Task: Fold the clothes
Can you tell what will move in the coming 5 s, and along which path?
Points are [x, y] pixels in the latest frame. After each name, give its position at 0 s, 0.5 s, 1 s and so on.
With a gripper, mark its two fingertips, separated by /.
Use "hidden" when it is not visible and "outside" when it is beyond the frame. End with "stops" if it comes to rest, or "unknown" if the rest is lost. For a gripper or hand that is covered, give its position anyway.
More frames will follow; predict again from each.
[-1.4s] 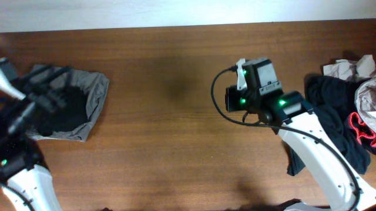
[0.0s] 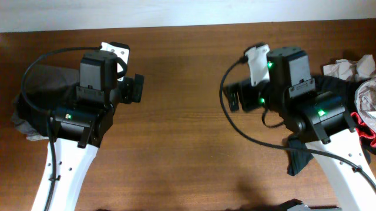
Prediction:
robot's left gripper: [96, 68]/[135, 75] [96, 68]/[135, 75] [96, 69]/[135, 75] [96, 68]/[135, 75] [96, 68]/[135, 75] [96, 68]/[135, 75] [96, 69]/[135, 76] [77, 83]/[119, 89] [90, 117]/[128, 125] [96, 136]/[132, 143] [103, 139]/[136, 145]
robot's right gripper: [224, 90]/[254, 78] [251, 91]/[289, 79] [320, 124]/[368, 131] [281, 137]/[315, 140] [272, 143]/[304, 145] stops

